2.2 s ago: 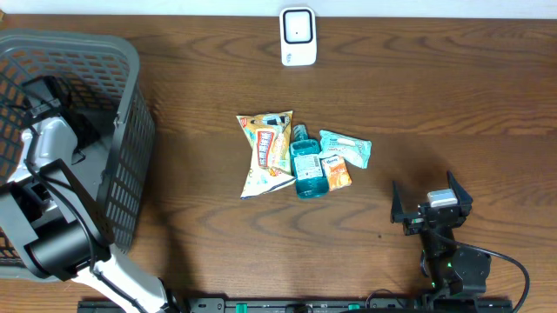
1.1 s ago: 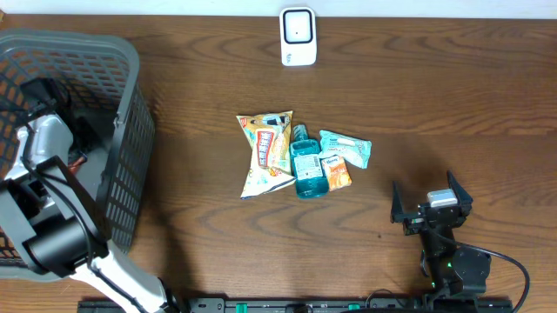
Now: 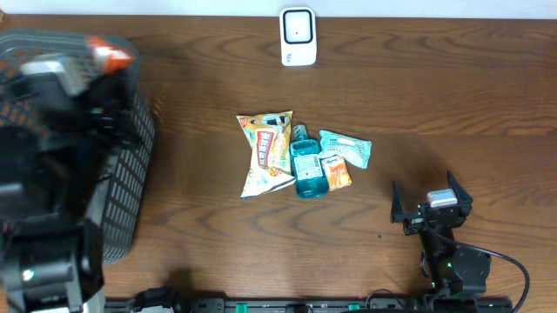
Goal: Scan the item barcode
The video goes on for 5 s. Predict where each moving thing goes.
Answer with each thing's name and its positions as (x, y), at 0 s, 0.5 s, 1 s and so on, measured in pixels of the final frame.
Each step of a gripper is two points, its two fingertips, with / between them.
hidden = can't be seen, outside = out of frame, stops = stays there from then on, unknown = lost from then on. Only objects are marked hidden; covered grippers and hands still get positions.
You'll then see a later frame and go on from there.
red candy bar: (108, 57) (278, 66) (359, 114) (396, 141) (393, 151) stops
robot's left gripper: (112, 69)/(115, 68) (320, 76)/(322, 77) (396, 123)/(398, 124) (393, 138)/(407, 149) (372, 95)/(404, 117) (317, 30)/(367, 62) (174, 1)/(248, 29) (101, 3)/(177, 22) (13, 61)/(117, 69) outside/(113, 135) outside/(109, 229)
robot's right gripper: (395, 181)/(445, 173) (395, 181)/(444, 173) (395, 181)/(444, 173) (395, 181)/(444, 173) (395, 181)/(444, 173) (395, 181)/(444, 173) (395, 181)/(444, 173) (395, 181)/(444, 173) (395, 181)/(444, 173) (357, 209)/(382, 189) (356, 213)/(370, 199)

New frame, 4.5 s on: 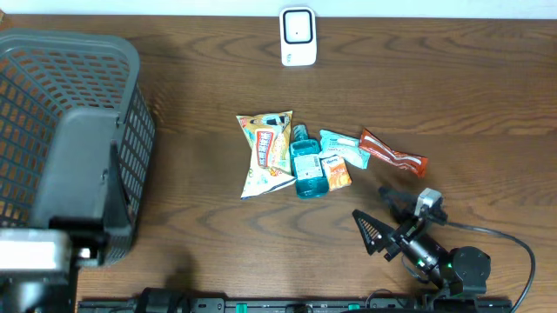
robot's left gripper: outside/(115, 139) outside/(108, 236) outside/(112, 306) outside outside outside outside (11, 240)/(112, 217) (89, 181)/(162, 189) (121, 174)/(185, 189) (139, 180)/(194, 193)
robot's right gripper: (356, 210)/(379, 190) (355, 213)/(370, 199) (356, 210)/(370, 199) (360, 165)/(376, 160) (326, 140)/(360, 144) (324, 154)/(361, 156) (308, 154)/(345, 155) (294, 128)/(331, 130) (287, 129)/(323, 130) (292, 128)/(323, 129) (293, 131)/(315, 129)

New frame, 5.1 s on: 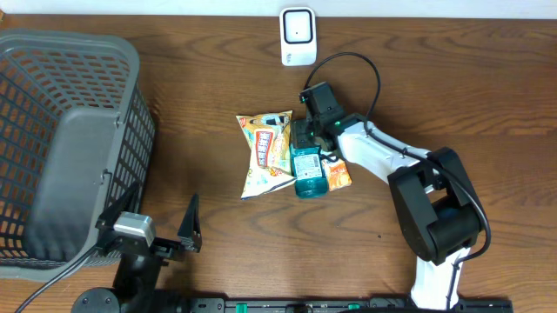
teal mouthwash bottle: (307, 163) (312, 169) (314, 167) (309, 142) (303, 120) (306, 126) stops
robot's left gripper: (140, 182)/(195, 194) (148, 190)/(200, 201) (163, 185)/(212, 201) (172, 187)/(218, 203) (181, 213)/(222, 225) (184, 232)/(224, 242) stops
robot's right gripper: (292, 132)/(313, 130) (295, 136)/(303, 134) (301, 131)/(310, 130) (303, 109)/(312, 107) (309, 106)/(318, 104) (301, 110)/(323, 106) (291, 101)/(334, 94) (305, 98)/(352, 88) (315, 111)/(358, 85) (314, 133)/(333, 93) (309, 131)/(322, 93)

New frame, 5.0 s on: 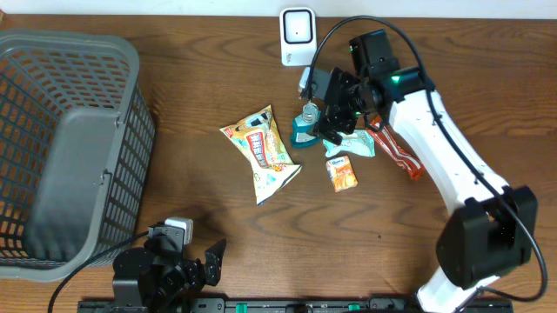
robot's right gripper: (309, 131)/(322, 93) (304, 132)/(316, 95) (295, 138)/(304, 105) (295, 138)/(308, 103) (302, 114)/(324, 74) (303, 108)/(328, 67) (293, 110)/(310, 72) (291, 129)/(302, 91) (283, 136)/(291, 99) (282, 133)/(289, 98) (288, 118)/(291, 106)

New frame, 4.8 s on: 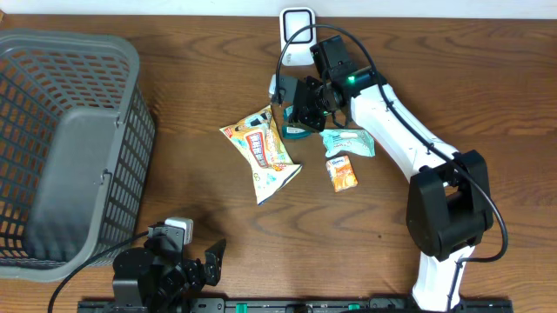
teal mouthwash bottle: (298, 120) (301, 127) (306, 134) (326, 140) (336, 135) (326, 110) (319, 82) (313, 55) (307, 28) (301, 22) (332, 39)
robot's right gripper: (286, 122)/(290, 104) (288, 115)/(292, 104) (290, 119)/(297, 112) (326, 120)/(330, 119) (336, 114)/(337, 111) (319, 90)/(327, 84) (316, 44)/(329, 37) (310, 31)/(322, 25) (289, 23)/(296, 17) (280, 12)/(286, 5) (287, 29)/(291, 21)

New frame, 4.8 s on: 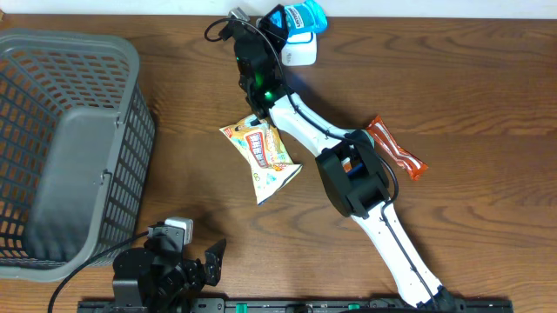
teal mouthwash bottle: (298, 19) (382, 69) (467, 119) (552, 169) hidden hidden hidden hidden hidden (554, 198) (554, 198)
robot's right gripper: (277, 16)/(282, 9) (343, 13)/(351, 4) (457, 46)/(470, 41) (551, 125)/outside outside outside (519, 26)/outside (418, 16)/(484, 2) (393, 60)/(454, 50) (335, 131)/(378, 135) (340, 156)/(377, 169)

